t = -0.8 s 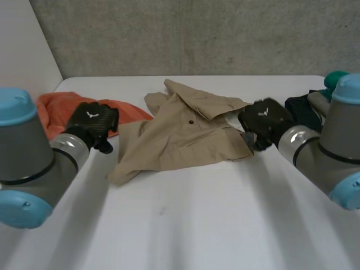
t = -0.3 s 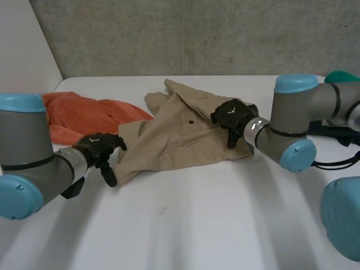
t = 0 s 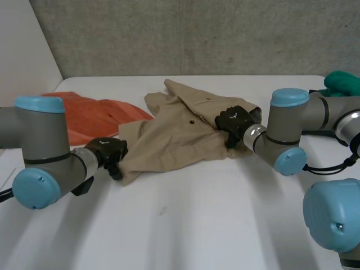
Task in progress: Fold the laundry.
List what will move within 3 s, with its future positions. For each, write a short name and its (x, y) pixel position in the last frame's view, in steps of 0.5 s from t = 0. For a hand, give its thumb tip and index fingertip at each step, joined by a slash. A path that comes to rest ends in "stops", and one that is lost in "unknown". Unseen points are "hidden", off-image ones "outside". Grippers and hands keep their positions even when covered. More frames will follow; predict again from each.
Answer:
khaki shorts: (184, 132) (176, 78) (182, 109) (182, 155) (180, 166) (184, 172) (188, 177)
left robot hand: (119, 177)/(124, 160) outside (97, 30)/(101, 20) (96, 54)/(97, 18) (111, 104)/(110, 59) (135, 161)/(138, 129) (160, 218)/(166, 200)
right robot hand: (228, 146)/(219, 128) outside (256, 58)/(252, 40) (243, 73)/(240, 33) (247, 113)/(242, 69) (270, 164)/(260, 138) (292, 215)/(278, 206)

